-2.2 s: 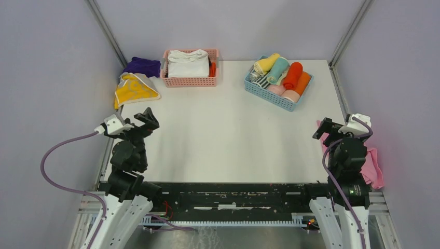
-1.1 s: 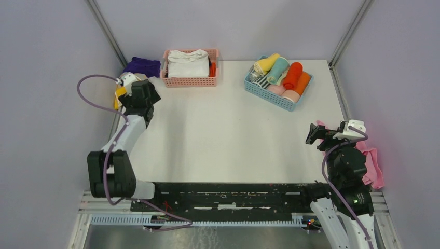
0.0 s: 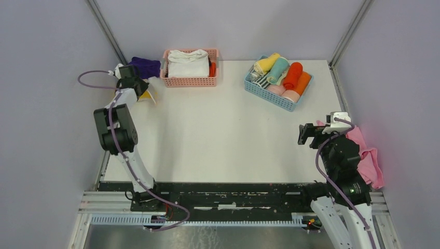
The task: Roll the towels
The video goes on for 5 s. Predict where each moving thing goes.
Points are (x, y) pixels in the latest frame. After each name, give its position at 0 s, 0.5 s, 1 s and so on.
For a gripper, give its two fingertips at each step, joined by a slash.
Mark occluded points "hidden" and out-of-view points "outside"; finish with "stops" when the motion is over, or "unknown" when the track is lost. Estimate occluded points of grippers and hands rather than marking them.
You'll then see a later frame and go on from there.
yellow and grey patterned towel: (138, 91) (182, 103) (208, 115) (207, 127) (207, 127) (207, 127) (207, 127) (209, 126) (212, 120) (215, 112) (221, 126)
robot's left gripper: (146, 86)/(146, 86) (183, 73)/(183, 73) (207, 85)/(207, 85) (166, 116)/(174, 112) (179, 134)/(189, 131) (188, 141)/(200, 140) (193, 137)/(203, 137) (194, 136)/(200, 136) (188, 124)/(188, 124) (159, 82)/(159, 82) (170, 136)/(170, 136)
robot's right gripper: (301, 124)/(323, 124) (299, 124)/(322, 123) (283, 122)/(303, 116) (261, 127)/(276, 122) (246, 127)/(258, 124) (239, 123)/(249, 120) (241, 121)/(243, 121) (243, 123)/(243, 123) (253, 117)/(253, 117) (276, 85)/(276, 85) (277, 130)/(277, 130)

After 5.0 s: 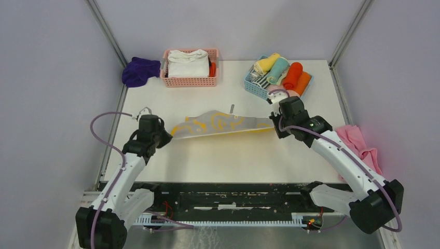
yellow and grey patterned towel: (221, 125) (222, 145) (223, 146) (223, 146) (223, 146) (223, 146) (223, 146) (223, 146) (223, 146) (224, 144) (226, 139)
robot's left gripper: (169, 135)/(169, 135) (160, 143)/(166, 137) (172, 131)/(180, 126) (177, 113)/(185, 111) (180, 116)/(187, 115) (180, 114)/(187, 113) (182, 113)/(186, 113) (185, 113)/(185, 113) (185, 113)/(185, 113) (185, 113)/(185, 113) (186, 94)/(186, 94)
robot's right gripper: (277, 129)/(277, 129) (267, 157)/(274, 156) (266, 146)/(276, 145) (275, 136)/(284, 137) (275, 135)/(284, 136) (275, 136)/(284, 136) (275, 136)/(284, 136) (276, 136)/(284, 136) (274, 133)/(280, 133) (277, 132)/(277, 132) (283, 114)/(283, 114)

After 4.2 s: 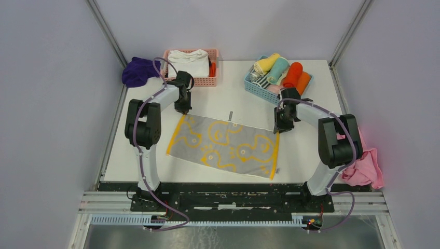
yellow and grey patterned towel: (223, 146) (225, 141) (227, 137) (230, 133) (228, 136) (226, 139) (226, 141) (227, 142) (227, 142) (226, 140) (225, 138)
robot's left gripper: (185, 113)/(185, 113) (184, 110)/(185, 110) (186, 92)/(186, 92) (181, 107)/(181, 107) (177, 119)/(177, 119) (177, 124)/(177, 124) (176, 127)/(176, 127) (170, 130)/(177, 129) (174, 125)/(181, 123) (175, 128)/(181, 126) (170, 133)/(176, 130)
robot's right gripper: (274, 132)/(278, 132) (280, 130)/(280, 130) (284, 111)/(284, 111) (282, 124)/(282, 124) (276, 146)/(276, 146) (274, 151)/(274, 151) (275, 151)/(275, 151) (274, 153)/(278, 154) (272, 148)/(278, 149) (271, 145)/(277, 147) (269, 127)/(275, 129)

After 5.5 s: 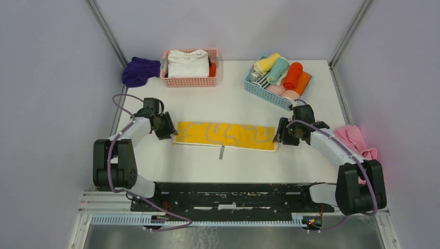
robot's left gripper: (171, 136)/(177, 133) (172, 138)/(178, 135) (172, 138)/(178, 135) (173, 137)/(178, 135) (173, 139)/(178, 137) (175, 135)/(175, 135) (174, 144)/(174, 144) (172, 146)/(177, 144) (176, 127)/(181, 125) (176, 132)/(181, 131) (169, 125)/(180, 122)
robot's right gripper: (274, 140)/(282, 142) (269, 147)/(277, 150) (268, 145)/(274, 148) (268, 142)/(273, 145) (269, 143)/(271, 144) (271, 141)/(271, 141) (275, 141)/(275, 141) (276, 137)/(280, 138) (268, 123)/(272, 124) (268, 124)/(272, 125) (272, 125)/(279, 126)

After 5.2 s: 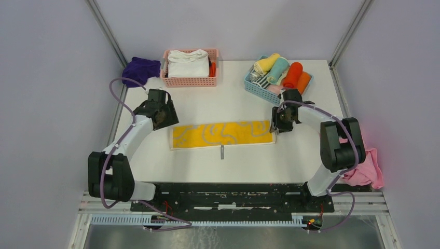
yellow and grey patterned towel: (223, 135) (224, 135) (251, 133) (244, 133) (237, 134) (233, 134) (232, 135) (232, 135) (231, 135) stops
robot's left gripper: (163, 125)/(176, 121) (162, 131)/(174, 127) (177, 132)/(188, 128) (197, 139)/(204, 135) (203, 139)/(205, 138) (205, 140)/(206, 139) (206, 140)/(207, 140) (204, 140)/(207, 139) (193, 143)/(199, 140) (216, 135)/(220, 134) (210, 141)/(212, 139)
robot's right gripper: (270, 130)/(278, 131) (271, 131)/(272, 131) (299, 123)/(299, 123) (275, 119)/(275, 119) (240, 125)/(240, 125) (220, 129)/(220, 129) (214, 130)/(214, 130) (207, 132)/(211, 131) (228, 128)/(234, 128) (245, 133)/(251, 135) (248, 133)/(252, 135)

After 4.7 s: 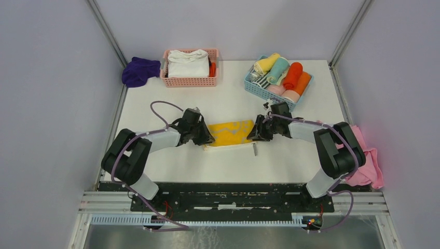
robot's left gripper: (211, 141)/(214, 139) (209, 141)/(211, 140) (205, 138)/(210, 135) (204, 121)/(216, 118) (194, 137)/(205, 132) (212, 123)/(221, 119) (212, 116)/(223, 113) (218, 136)/(227, 135) (210, 132)/(221, 130) (186, 136)/(202, 129) (183, 145)/(197, 135)
robot's right gripper: (248, 137)/(253, 139) (242, 118)/(246, 119) (244, 132)/(248, 133) (243, 149)/(249, 150) (245, 142)/(253, 141) (233, 149)/(241, 148) (236, 151)/(246, 149) (229, 144)/(236, 141) (225, 151)/(232, 146) (222, 154)/(228, 145) (225, 156)/(229, 150)

